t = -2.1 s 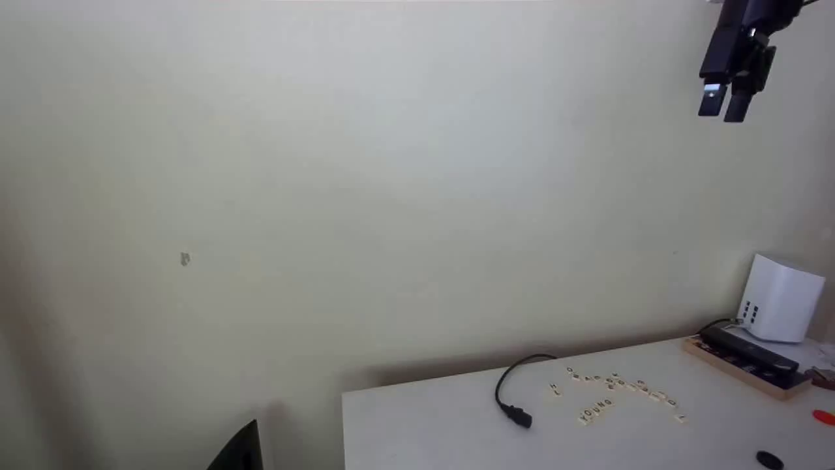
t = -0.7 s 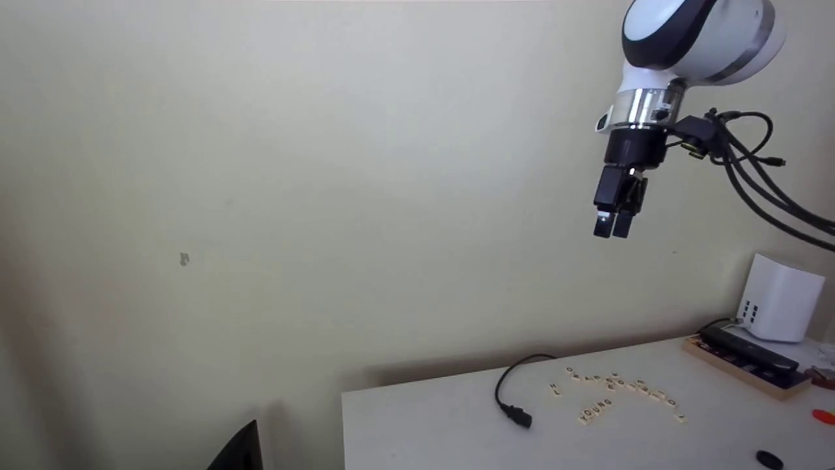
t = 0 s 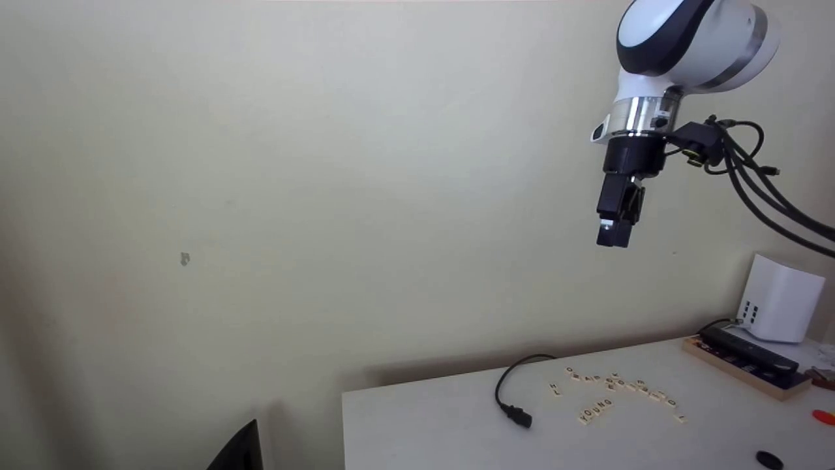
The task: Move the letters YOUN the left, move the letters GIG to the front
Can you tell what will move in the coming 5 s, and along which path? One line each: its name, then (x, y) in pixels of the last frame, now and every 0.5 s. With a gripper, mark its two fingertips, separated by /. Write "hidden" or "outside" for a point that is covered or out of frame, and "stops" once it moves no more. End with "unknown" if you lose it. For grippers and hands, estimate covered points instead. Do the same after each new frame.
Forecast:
gripper: (620, 246)/(606, 246) (610, 293)/(591, 292) (612, 328)/(589, 330) (616, 349)/(594, 355) (602, 363)/(582, 370) (617, 385)/(600, 395) (626, 395)/(602, 405) (631, 401)/(604, 414) (617, 408)/(590, 422) (606, 408)/(581, 421) (590, 407)/(565, 420)

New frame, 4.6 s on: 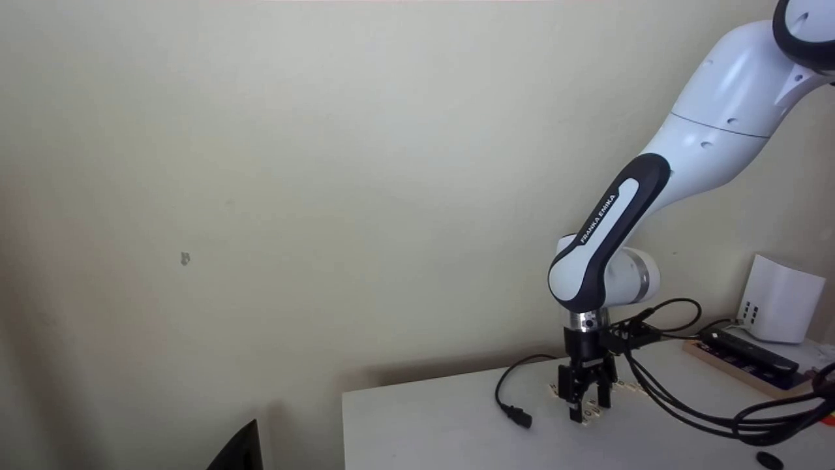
gripper: (604, 407)/(578, 420) (588, 409)/(563, 421) (572, 412)/(548, 421) (564, 387)/(539, 390) (576, 368)/(553, 369) (596, 384)/(586, 386) (607, 380)/(606, 380) (606, 380)/(606, 380) (622, 394)/(622, 395) (614, 396)/(614, 396) (606, 398)/(605, 398)

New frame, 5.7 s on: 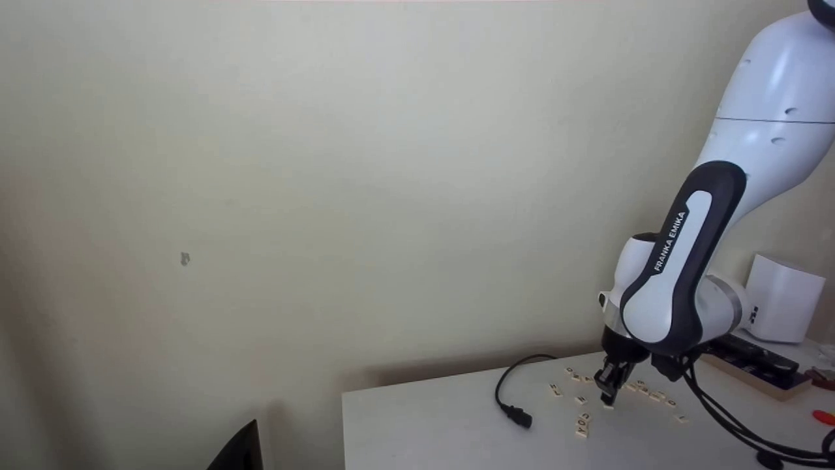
letter tile G: (608, 405) (614, 410) (620, 415) (626, 421) (631, 424) (644, 433) stops
gripper: (606, 401)/(606, 401) (611, 408)/(611, 408) (614, 413)/(614, 413) (624, 418)/(624, 418) (630, 421)/(630, 421) (641, 430)/(641, 430) (643, 419)/(643, 420) (658, 406)/(658, 406) (682, 411)/(682, 411) (685, 410)/(684, 410) (674, 414)/(674, 414)

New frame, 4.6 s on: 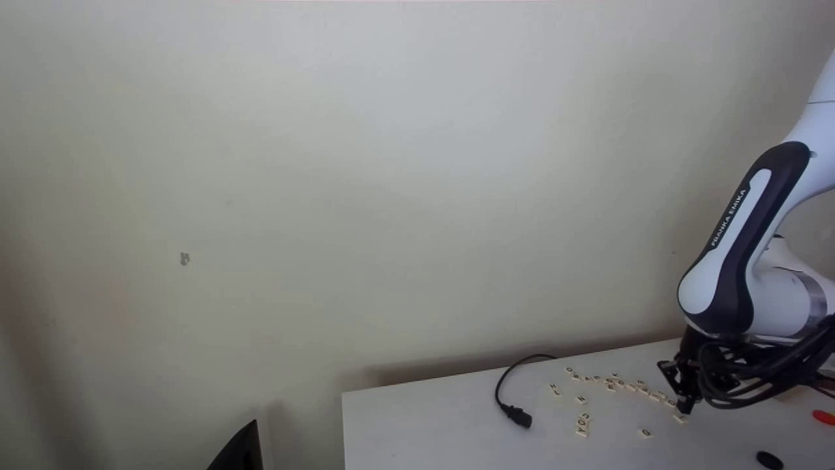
letter tile I: (681, 418) (677, 418) (668, 418) (662, 421) (659, 425) stops
gripper: (683, 410)/(682, 410) (673, 414)/(673, 414) (665, 415)/(664, 415) (657, 417)/(657, 418) (656, 423)/(655, 423) (656, 426)/(657, 427) (659, 429)/(659, 429) (660, 418)/(660, 418) (656, 409)/(656, 409) (644, 385)/(643, 385) (623, 355)/(622, 355)

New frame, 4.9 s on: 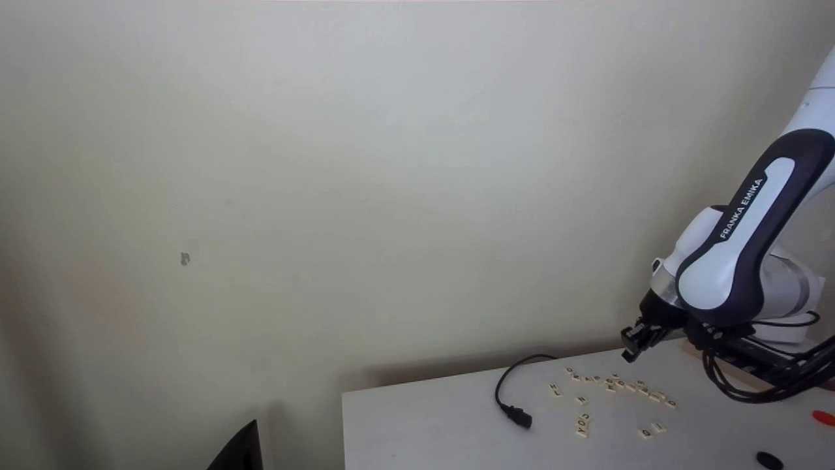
gripper: (627, 359)/(627, 359) (623, 360)/(623, 360) (622, 371)/(622, 372) (621, 382)/(621, 382) (619, 384)/(619, 384) (624, 388)/(623, 388) (633, 388)/(633, 388) (623, 381)/(623, 381) (616, 381)/(616, 381) stops

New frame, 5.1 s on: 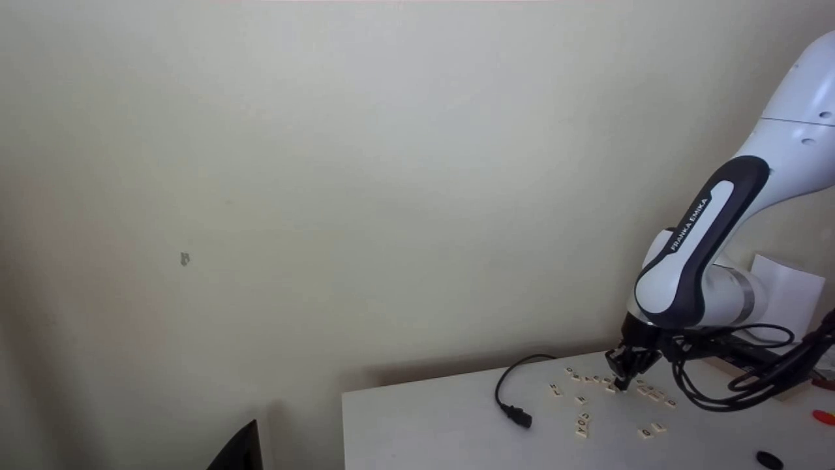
letter tile G: (621, 388) (632, 398) (639, 401) (646, 405) (651, 407) (651, 407) (651, 407) (651, 407) (651, 407) (653, 409) (657, 411)
gripper: (620, 388)/(620, 388) (630, 396)/(630, 396) (640, 403)/(640, 402) (641, 396)/(641, 396) (647, 382)/(646, 382) (667, 392)/(666, 392) (652, 380)/(652, 380) (647, 388)/(647, 388) (644, 399)/(644, 399) (645, 402)/(645, 402) (649, 403)/(649, 403)

